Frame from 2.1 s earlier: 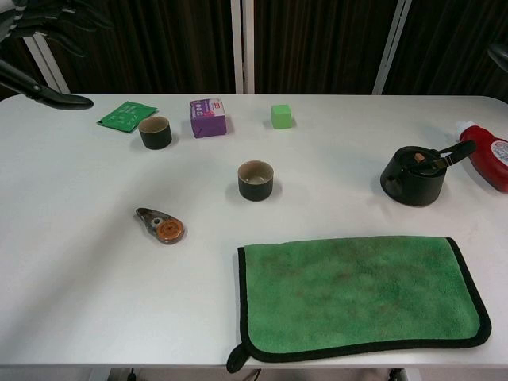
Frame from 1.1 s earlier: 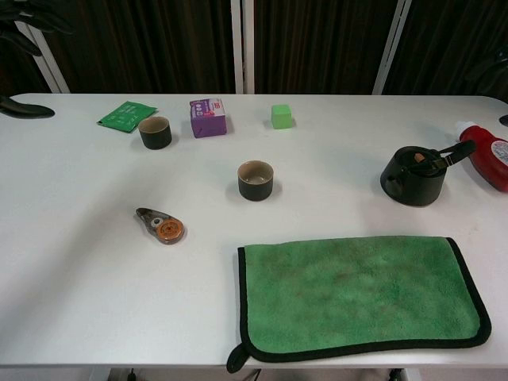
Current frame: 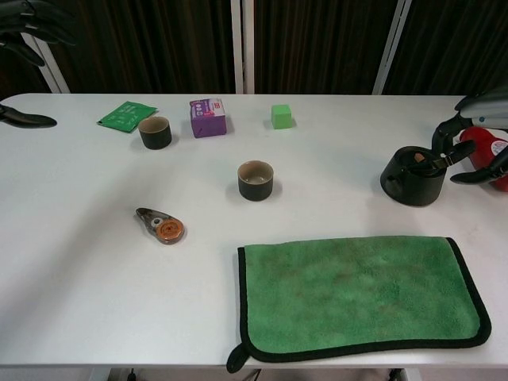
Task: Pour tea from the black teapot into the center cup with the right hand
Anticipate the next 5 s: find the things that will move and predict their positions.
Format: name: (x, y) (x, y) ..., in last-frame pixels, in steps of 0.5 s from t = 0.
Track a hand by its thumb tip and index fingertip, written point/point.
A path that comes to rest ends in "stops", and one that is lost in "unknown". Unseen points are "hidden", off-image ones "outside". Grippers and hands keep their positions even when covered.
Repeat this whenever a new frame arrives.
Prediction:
black teapot: (418, 174) (418, 174) (418, 175) (417, 175) (420, 178) (423, 181) (426, 184) (428, 183) (431, 178) (416, 154) (365, 138)
left robot hand: (56, 124)/(44, 65) (56, 124)/(43, 67) (56, 125)/(43, 70) (55, 127)/(43, 73) (55, 129)/(43, 77) (55, 130)/(43, 80) (54, 131)/(43, 81) (53, 133)/(42, 83) (52, 135)/(41, 85) (51, 135)/(40, 86) (44, 133)/(32, 85)
right robot hand: (451, 179)/(436, 155) (443, 180)/(442, 164) (436, 185)/(447, 171) (428, 184)/(448, 171) (420, 179)/(440, 166) (414, 171)/(438, 159) (406, 161)/(435, 152) (405, 153)/(432, 147) (408, 148)/(430, 143) (393, 123)/(414, 117) (338, 109)/(360, 102)

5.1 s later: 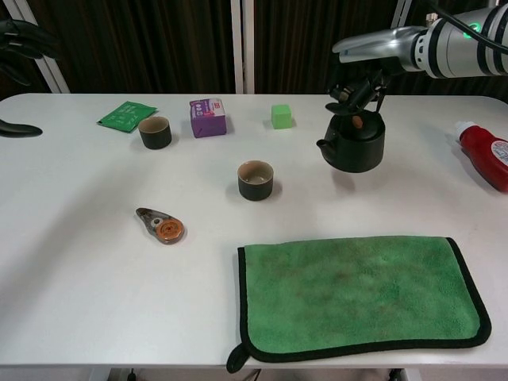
black teapot: (353, 135) (317, 136) (301, 131) (293, 130) (290, 130) (287, 128) (287, 125) (288, 122) (289, 122) (287, 124) (281, 123)
left robot hand: (42, 133)/(30, 84) (31, 125)/(18, 78) (31, 123)/(20, 77) stops
right robot hand: (325, 106)/(347, 100) (283, 113)/(302, 106) (264, 114)/(282, 106) (254, 116)/(272, 107) (250, 119)/(267, 110) (246, 120)/(263, 111) (245, 118)/(261, 109) (245, 116)/(260, 107) (247, 116)/(262, 107) (246, 113)/(262, 104) (242, 104)/(260, 96)

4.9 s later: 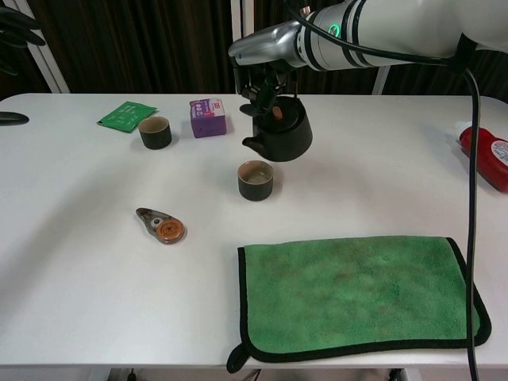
black teapot: (280, 124) (303, 123) (354, 135) (392, 153) (401, 165) (402, 170) (403, 172) stops
left robot hand: (29, 120)/(17, 74) (30, 123)/(19, 77) (33, 129)/(22, 83) (36, 135)/(25, 89) (37, 137)/(26, 92) stops
right robot hand: (240, 108)/(257, 99) (269, 95)/(290, 88) (328, 100)/(351, 94) (369, 120)/(391, 115) (378, 135)/(399, 131) (379, 143)/(401, 138) (382, 145)/(402, 140) (386, 146)/(404, 142) (389, 148)/(405, 144) (389, 159)/(403, 145) (387, 169)/(401, 144)

